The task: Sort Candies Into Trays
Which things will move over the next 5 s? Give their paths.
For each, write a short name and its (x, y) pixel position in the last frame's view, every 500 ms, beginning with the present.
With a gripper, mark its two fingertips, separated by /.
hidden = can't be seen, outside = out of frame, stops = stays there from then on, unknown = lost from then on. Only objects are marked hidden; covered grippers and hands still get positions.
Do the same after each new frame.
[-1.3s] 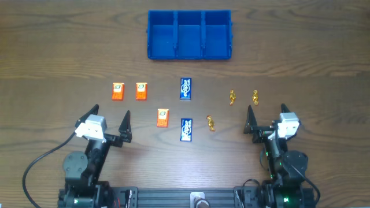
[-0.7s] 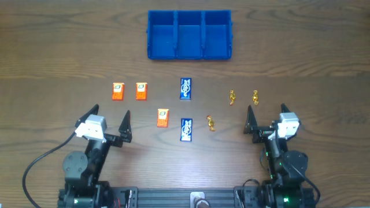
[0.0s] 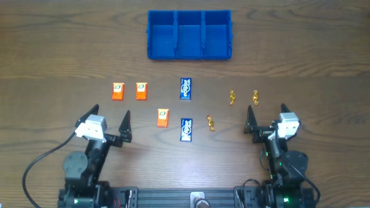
robot's left gripper: (102, 102)/(132, 111) (102, 102)/(132, 111) (102, 102)/(132, 111) (102, 102)/(132, 111) (95, 102)/(126, 108) (93, 103)/(124, 107) (80, 96)/(114, 97) (93, 65)/(122, 66) (103, 73)/(128, 76) (110, 74)/(134, 78) (112, 81)/(135, 85)

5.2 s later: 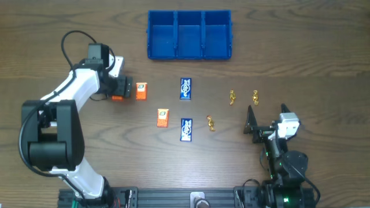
orange Tic Tac box: (117, 92) hidden hidden hidden hidden (161, 29) (161, 35) (161, 42) stops
robot's left gripper: (113, 81)/(133, 85) (114, 84)/(127, 86) (116, 83)/(125, 84) (130, 25)/(141, 26) (160, 12)/(170, 14) (160, 18)/(170, 19) (159, 16)/(168, 16) (152, 12)/(176, 13) (134, 52)/(160, 54) (135, 87)/(157, 88) (133, 88)/(153, 88)

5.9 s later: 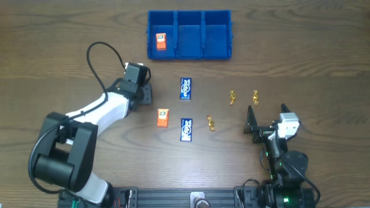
robot's left gripper: (141, 87)/(149, 87) (149, 31)/(159, 31) (162, 20)/(171, 20) (155, 21)/(169, 21) (155, 18)/(177, 18) (157, 95)/(180, 98) (156, 115)/(177, 116) (158, 115)/(178, 117) (164, 115)/(172, 116) (165, 98)/(174, 98) (150, 12)/(161, 11)

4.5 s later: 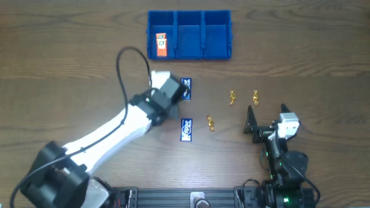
orange Tic Tac box: hidden hidden hidden hidden (161, 38) (163, 45) stops
robot's left gripper: (165, 98)/(174, 98) (150, 12)/(161, 11) (158, 24)/(167, 23) (159, 23)/(168, 23) (155, 22)/(172, 23) (138, 0)/(168, 0) (58, 32)/(100, 30) (76, 87)/(112, 92) (95, 102)/(126, 107) stops

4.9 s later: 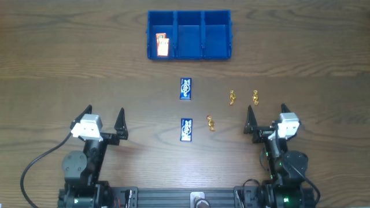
blue Eclipse gum pack: (186, 129) (186, 129) (186, 129) (186, 129) (186, 129) (186, 129) (186, 129) (186, 129) (186, 129) (186, 129) (186, 122)
robot's right gripper: (252, 105)/(282, 103) (252, 105)/(282, 103) (252, 105)/(282, 103) (252, 103)/(283, 101) (241, 83)/(272, 79) (181, 102)/(207, 96) (169, 123)/(198, 121) (174, 129)/(201, 129) (172, 130)/(198, 130) (178, 128)/(191, 128) (183, 128)/(190, 128)

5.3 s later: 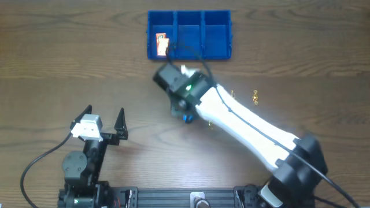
blue Eclipse gum pack: (188, 110) (188, 44) (189, 42) (190, 41) (191, 44) hidden (191, 46) stops
blue Eclipse gum pack: hidden (186, 89) (186, 89) (186, 89) (186, 89) (186, 89) (186, 89) (186, 89) (186, 87) (187, 73) (191, 44)
robot's right gripper: (184, 107)/(192, 107) (183, 25)/(193, 26) (184, 18)/(193, 19) (187, 20)/(196, 21) (178, 22)/(205, 23) (176, 48)/(206, 49) (174, 86)/(200, 86) (175, 89)/(196, 90) (183, 89)/(189, 89) (182, 56)/(190, 57) (192, 16)/(200, 16)

